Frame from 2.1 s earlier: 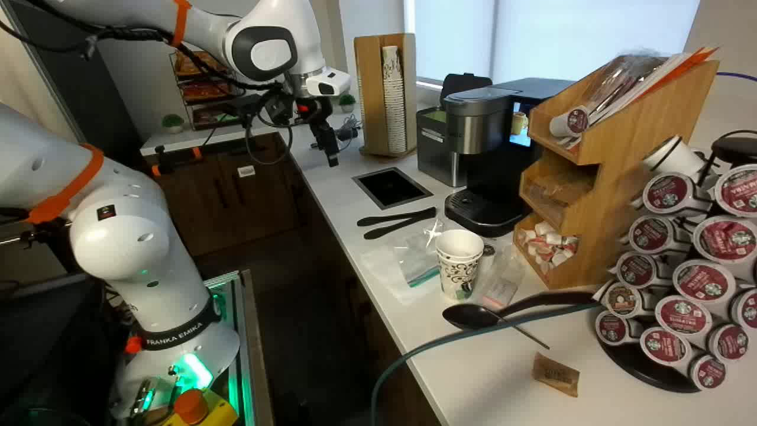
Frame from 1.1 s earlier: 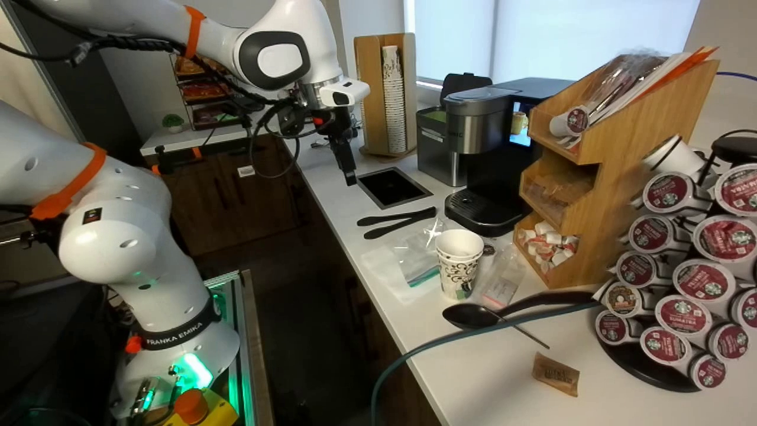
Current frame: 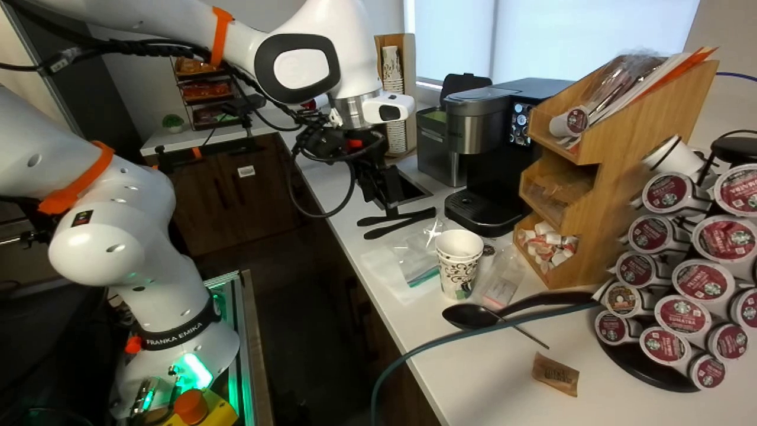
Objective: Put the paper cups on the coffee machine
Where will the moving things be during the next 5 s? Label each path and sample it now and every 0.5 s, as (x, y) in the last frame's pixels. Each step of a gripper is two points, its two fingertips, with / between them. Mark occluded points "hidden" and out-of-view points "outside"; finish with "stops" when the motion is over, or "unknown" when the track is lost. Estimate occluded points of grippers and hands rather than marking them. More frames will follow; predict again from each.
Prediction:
stacked patterned paper cups: (459, 264) (459, 264) (459, 264) (459, 264) (459, 264) (459, 264) (459, 264) (460, 264) (465, 259) (468, 226) (467, 148)
gripper: (393, 218)/(371, 202) (400, 220)/(372, 206) (421, 231)/(387, 222) (442, 210)/(404, 204) (439, 221)/(404, 209) (445, 241)/(412, 223) (445, 242)/(424, 229) (454, 247)/(438, 237) (447, 243)/(445, 242) (456, 205)/(454, 204) (434, 152)/(432, 152)

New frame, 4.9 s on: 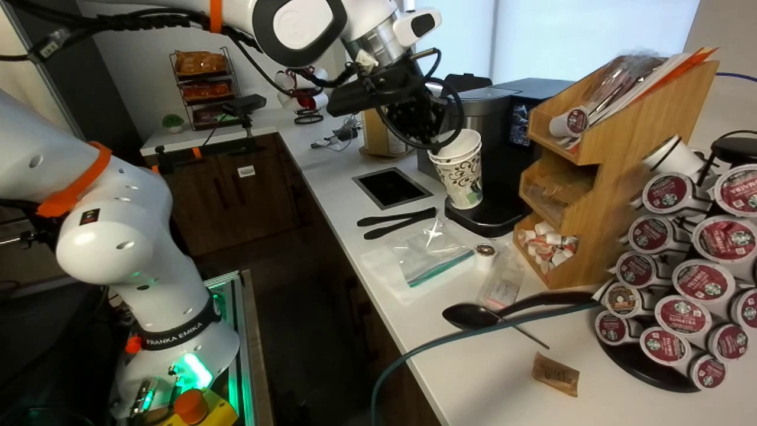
stacked patterned paper cups: (459, 168) (490, 93) (482, 33) (492, 15) (506, 3) (501, 0) (490, 1) (477, 7) (467, 21) (470, 26) (475, 31)
gripper: (437, 153)/(434, 153) (463, 86)/(461, 88) (455, 13)/(453, 14) (457, 16)/(455, 18) outside outside outside outside (447, 4)/(444, 5) (452, 5)/(449, 6) (460, 16)/(458, 17)

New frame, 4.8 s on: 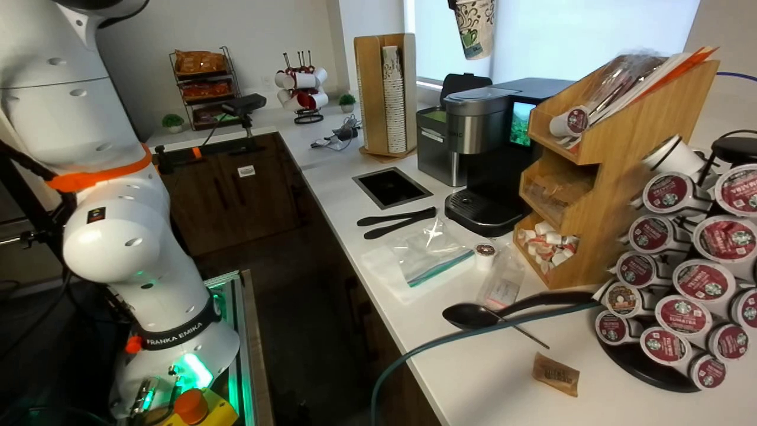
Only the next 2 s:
stacked patterned paper cups: (474, 25) (476, 40) (472, 48) (473, 55) (471, 63)
gripper: (458, 8)/(456, 9) (461, 27)/(459, 28) (454, 35)/(451, 36) (458, 37)/(456, 38) (458, 44)/(453, 45)

